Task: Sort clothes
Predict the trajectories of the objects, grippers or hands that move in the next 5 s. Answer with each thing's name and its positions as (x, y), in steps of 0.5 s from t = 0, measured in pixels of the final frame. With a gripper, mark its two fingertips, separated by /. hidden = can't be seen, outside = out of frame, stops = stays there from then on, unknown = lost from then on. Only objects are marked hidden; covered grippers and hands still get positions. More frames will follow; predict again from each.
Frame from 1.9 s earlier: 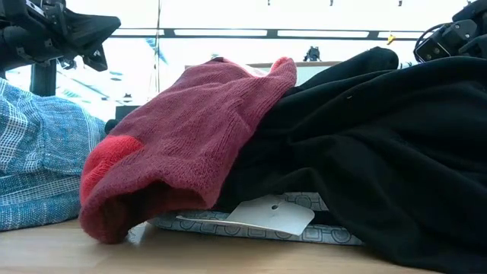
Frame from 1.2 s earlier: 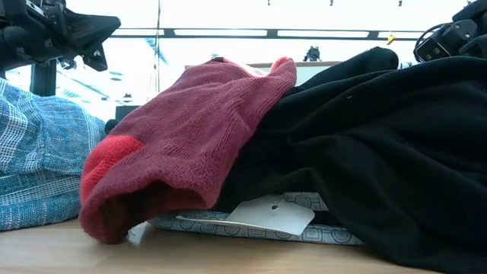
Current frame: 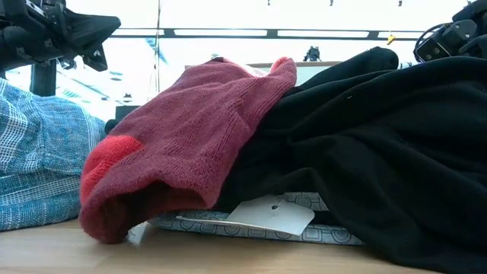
robot's right gripper: (395, 100)/(386, 106) (395, 100)/(386, 106) (395, 100)/(386, 106) (395, 100)/(386, 106) (395, 100)/(386, 106) (392, 101)/(384, 107) (384, 76)/(378, 82) (360, 33)/(355, 38) (341, 47)/(331, 61) (349, 113)/(337, 119) (318, 48)/(317, 49)

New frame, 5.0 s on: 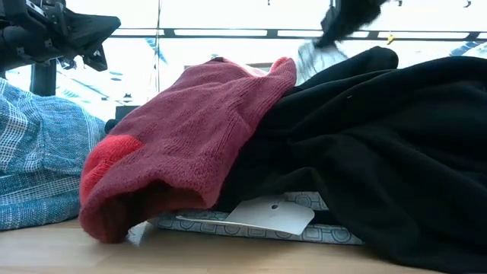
light grey garment: (329, 91) (293, 42) (279, 27) (253, 37) (265, 49) hidden hidden hidden hidden hidden hidden
robot's right gripper: (314, 39)/(314, 39) outside outside outside (258, 17)/(259, 19) (283, 28)/(288, 34) (353, 49)/(360, 52) (394, 112)/(408, 114) (400, 140)/(407, 140) (406, 99)/(406, 99) (383, 32)/(383, 32)

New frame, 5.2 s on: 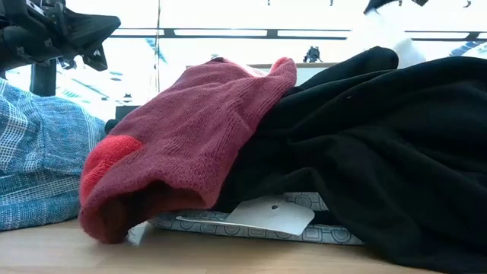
white garment: (382, 65) (305, 39) hidden hidden hidden hidden hidden hidden hidden hidden hidden
teal dotted garment: hidden hidden hidden hidden hidden hidden hidden (132, 122) (165, 92) (198, 62) (226, 43)
robot's left gripper: (118, 20)/(118, 19) (123, 27)/(123, 27) (130, 39)/(129, 39) (138, 73)/(139, 73) (145, 82)/(150, 77) (137, 119)/(145, 114) (124, 151)/(131, 151) (149, 80)/(149, 80) outside outside outside
robot's right gripper: (364, 8)/(364, 8) outside outside/(276, 2) (285, 16)/(291, 22) outside (414, 27)/(419, 39) (395, 33)/(398, 48) (394, 58)/(395, 73) (386, 94)/(387, 109) (381, 82)/(381, 98) (382, 82)/(382, 97)

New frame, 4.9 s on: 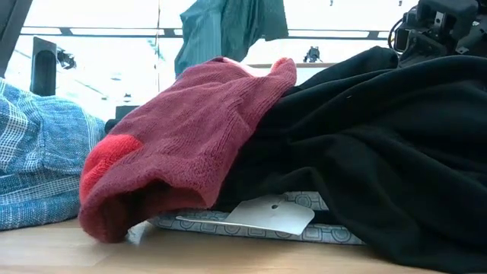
teal dotted garment: (224, 38) (232, 64) (219, 75) (205, 85) (205, 85) (205, 85) (207, 84) (214, 60) (242, 48) (268, 59) (265, 82)
robot's left gripper: outside (268, 7)/(269, 6) (266, 57)/(272, 51) (222, 6)/(227, 1) (171, 39)/(176, 33) (157, 121)/(162, 117) (190, 123)/(190, 122) (222, 3)/(222, 3) outside (268, 11)/(268, 11) (262, 93)/(265, 91)
robot's right gripper: (382, 82)/(381, 98) (382, 81)/(382, 97) (385, 81)/(383, 97) (386, 84)/(385, 100) (386, 86)/(385, 101) (384, 85)/(384, 101) (384, 85)/(384, 101) (384, 89)/(384, 104) stops

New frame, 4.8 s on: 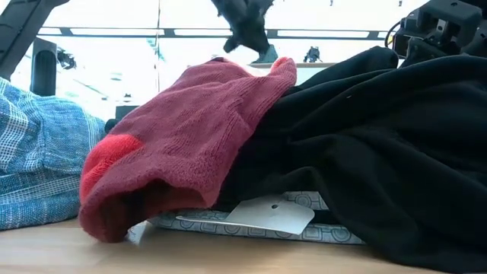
robot's left gripper: (271, 58)/(272, 58) (247, 108)/(252, 106) (252, 129)/(254, 129) (244, 152)/(246, 152) (259, 95)/(262, 93) (226, 114)/(227, 115) (213, 138)/(213, 140) (232, 115)/(232, 118) (253, 100)/(255, 100) (254, 22)/(256, 19) outside

